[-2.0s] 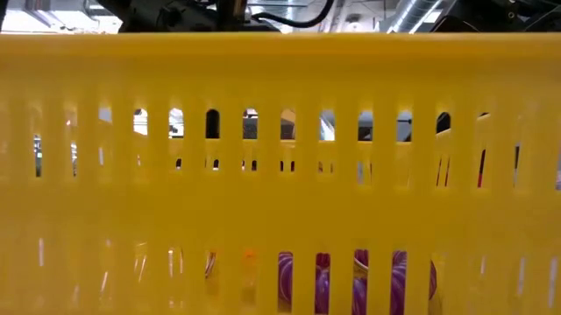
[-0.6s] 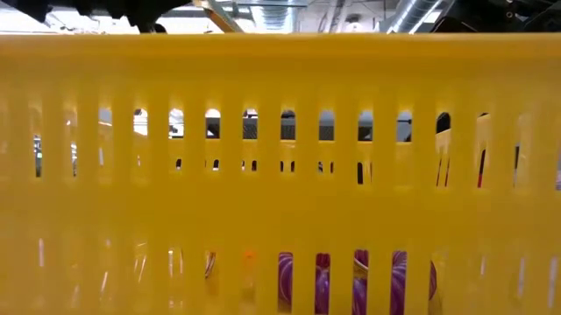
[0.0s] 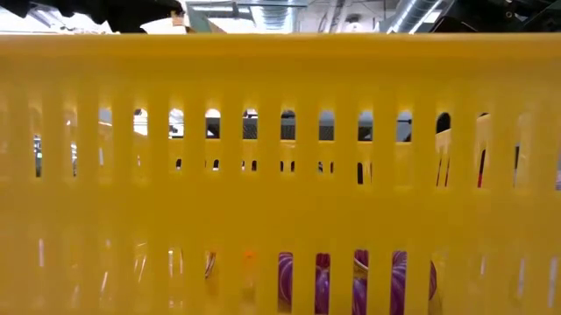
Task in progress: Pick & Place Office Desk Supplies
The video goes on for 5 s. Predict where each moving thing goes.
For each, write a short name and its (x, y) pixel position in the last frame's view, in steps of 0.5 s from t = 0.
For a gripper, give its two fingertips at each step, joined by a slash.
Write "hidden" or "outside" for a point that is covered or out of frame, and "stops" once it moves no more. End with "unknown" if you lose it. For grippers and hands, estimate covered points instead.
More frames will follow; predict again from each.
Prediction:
green and tan cardboard package: (202, 37) (195, 40) hidden hidden hidden (171, 112) (157, 119) (141, 129) hidden hidden hidden
left gripper: (184, 10)/(179, 17) (179, 22)/(174, 28) (171, 41)/(166, 47) (157, 57)/(151, 62) (153, 67)/(148, 72) (151, 94)/(144, 99) (141, 115)/(134, 119) (129, 132)/(122, 136) (126, 144)/(118, 148) (124, 154)/(116, 158) (124, 162)/(112, 166)

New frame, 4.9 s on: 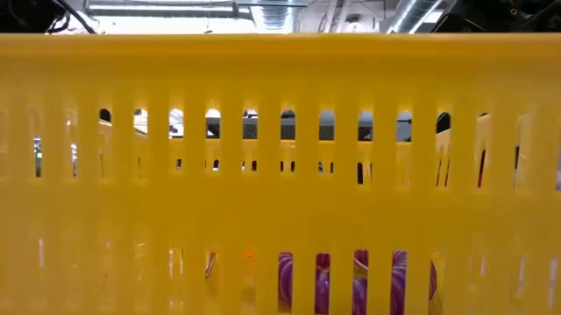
left gripper: (123, 162)/(114, 166) (130, 162)/(104, 166) (137, 162)/(94, 166) (141, 159)/(86, 161) (144, 151)/(89, 154) (158, 117)/(107, 121) (180, 69)/(142, 73) (186, 39)/(164, 43) (181, 20)/(174, 25) stops
right gripper: (412, 53)/(421, 58) (412, 53)/(421, 58) (412, 53)/(421, 58) (412, 53)/(421, 58) (412, 53)/(421, 58) (411, 53)/(420, 58) (388, 55)/(399, 60) (356, 65)/(374, 69) (329, 79)/(355, 83) (331, 147)/(371, 152) (320, 162)/(364, 166)

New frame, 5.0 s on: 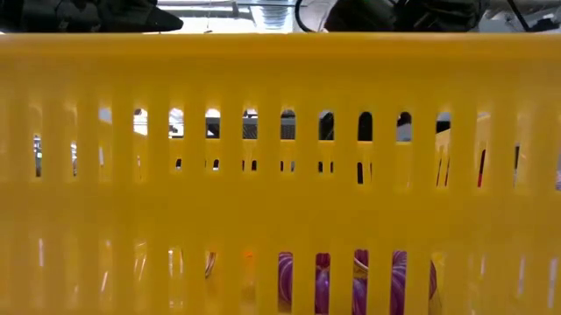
fuzzy green item with metal ring: hidden hidden hidden hidden hidden hidden (287, 128) (282, 118) (277, 109) (275, 104) (272, 101)
left gripper: (184, 23)/(176, 27) (184, 23)/(176, 27) (182, 20)/(174, 24) (180, 17)/(172, 22) (180, 17)/(172, 22) (184, 25)/(174, 30) (207, 51)/(190, 57) (227, 77)/(202, 86) (246, 103)/(214, 115) (258, 114)/(223, 127) (254, 114)/(224, 124)
right gripper: (320, 162)/(364, 166) (320, 171)/(361, 175) (325, 179)/(352, 182) (330, 187)/(344, 189) (329, 184)/(337, 187) (312, 157)/(320, 160) (289, 116)/(298, 120) (288, 107)/(297, 111) (288, 98)/(297, 102) (286, 94)/(295, 97) (282, 90)/(291, 94)

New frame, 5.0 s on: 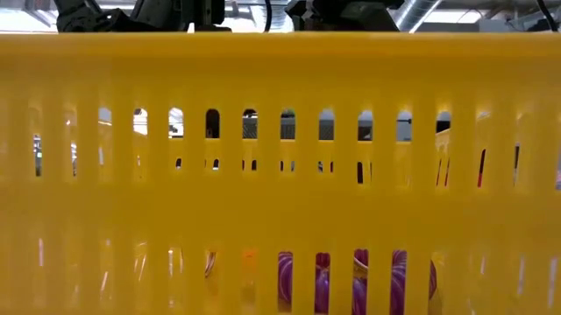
fuzzy green item with metal ring: (272, 101) (270, 101) (270, 101) (270, 101) (268, 101) (253, 61) (235, 3) (223, 10) hidden hidden (195, 31)
left gripper: (254, 114)/(224, 124) (238, 116)/(230, 121) (236, 115)/(229, 120) (235, 114)/(228, 119) (232, 108)/(225, 114) (222, 63)/(214, 68) (202, 3)/(194, 6) (194, 2)/(185, 5) outside outside (168, 26)/(158, 31)
right gripper: (282, 90)/(291, 94) (280, 89)/(289, 93) (278, 88)/(294, 93) (275, 88)/(303, 93) (283, 79)/(320, 84) (309, 58)/(338, 64) (325, 42)/(345, 48) (326, 38)/(343, 43) (329, 35)/(342, 40) (333, 33)/(343, 38) (335, 32)/(345, 38)

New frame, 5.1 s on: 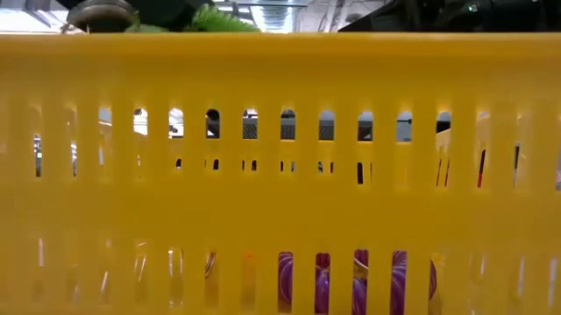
fuzzy green item with metal ring: (195, 31) (216, 44) (216, 33) (232, 43) (263, 138) hidden hidden hidden hidden hidden hidden
left gripper: (168, 26)/(158, 31) (193, 41)/(182, 45) (193, 30)/(182, 34) (210, 41)/(200, 45) (254, 118)/(244, 123) (289, 140)/(245, 149) (289, 22)/(245, 26) outside (180, 118)/(140, 127) (180, 132)/(140, 139) (180, 156)/(140, 159)
right gripper: (335, 32)/(345, 38) (338, 33)/(349, 38) (338, 33)/(349, 38) (338, 33)/(349, 38) (345, 37)/(355, 41) stops

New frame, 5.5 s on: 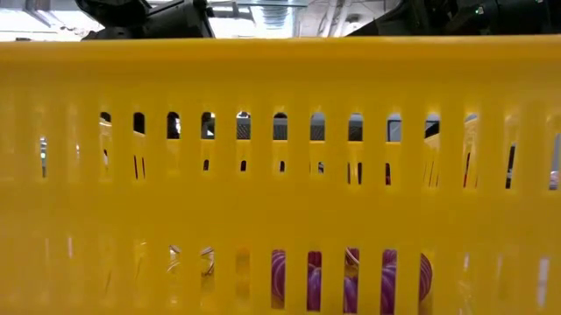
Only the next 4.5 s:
item with tan string loop: hidden hidden hidden hidden hidden (221, 51) (235, 37) (245, 29) stops
left gripper: (180, 179)/(140, 179) (173, 184)/(150, 184) (167, 185)/(158, 185) (170, 159)/(163, 160) (179, 99)/(172, 101) (213, 36)/(206, 40) (243, 4)/(236, 8) (247, 0)/(240, 1) stops
right gripper: (343, 37)/(352, 41) (343, 37)/(352, 41) (343, 37)/(352, 41) (342, 35)/(351, 40) (340, 32)/(348, 36) (333, 26)/(340, 31) (291, 23)/(297, 30) (255, 15)/(260, 33) (240, 8)/(244, 35) (240, 16)/(243, 30)

